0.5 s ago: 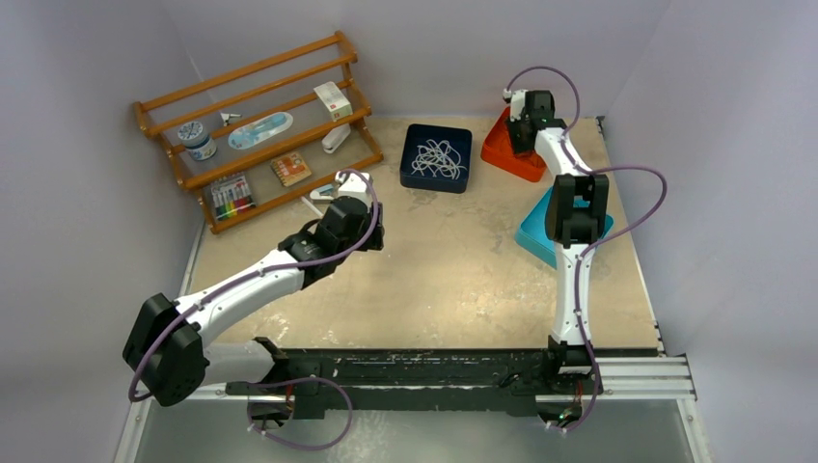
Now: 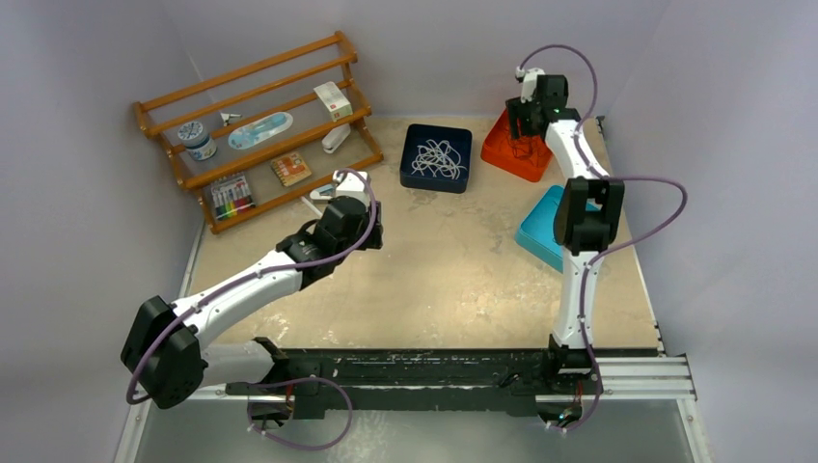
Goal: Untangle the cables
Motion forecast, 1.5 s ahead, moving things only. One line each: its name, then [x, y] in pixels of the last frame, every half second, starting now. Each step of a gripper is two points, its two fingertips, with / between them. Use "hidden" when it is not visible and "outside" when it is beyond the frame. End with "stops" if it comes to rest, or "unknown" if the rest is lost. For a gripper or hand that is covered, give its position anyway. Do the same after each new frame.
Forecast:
robot's left gripper: [358, 226]/[381, 228] [345, 216]/[372, 216] [309, 203]/[339, 196] [286, 224]/[315, 211]
robot's right gripper: [514, 132]/[536, 126] [517, 107]/[553, 103] [521, 159]/[559, 154] [526, 203]/[563, 202]

